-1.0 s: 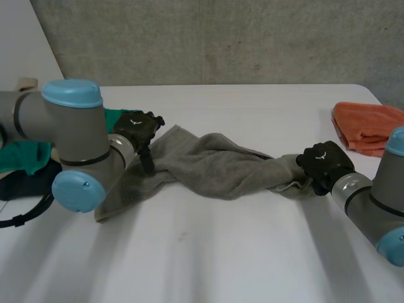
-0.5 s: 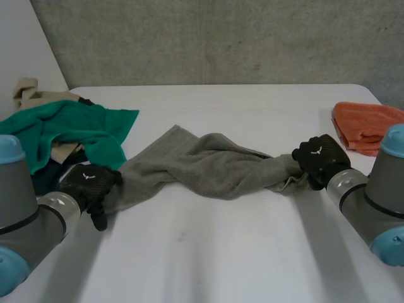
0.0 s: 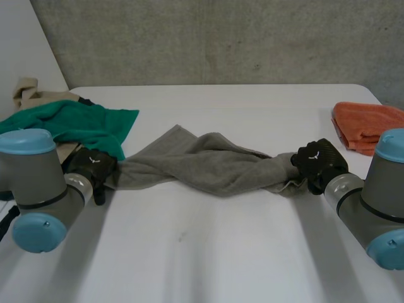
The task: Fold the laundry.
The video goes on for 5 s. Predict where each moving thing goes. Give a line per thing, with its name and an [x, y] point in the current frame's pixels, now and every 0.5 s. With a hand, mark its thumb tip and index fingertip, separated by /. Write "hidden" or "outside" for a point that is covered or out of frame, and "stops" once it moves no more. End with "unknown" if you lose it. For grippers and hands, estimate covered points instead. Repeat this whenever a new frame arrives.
grey towel: [207, 165] [208, 164] [217, 188] [219, 197] [212, 194] [202, 133] [193, 35] [211, 144] [230, 197] [225, 168] [219, 140]
left robot hand: [100, 202]/[112, 180] [93, 179]/[104, 164] [96, 155]/[106, 141] [91, 138]/[100, 123] [89, 125]/[96, 112] [78, 96]/[86, 86] [57, 56]/[68, 49] [102, 155]/[110, 144] [81, 254]/[98, 235] [90, 207]/[104, 191] [99, 161]/[110, 148]
right robot hand: [314, 191]/[300, 174] [321, 181]/[311, 166] [346, 186]/[333, 173] [342, 193]/[322, 165] [319, 200]/[302, 174] [320, 151]/[309, 131] [338, 63]/[327, 42] [319, 174]/[311, 163] [382, 231]/[357, 215] [365, 191]/[347, 176] [349, 150]/[338, 137]

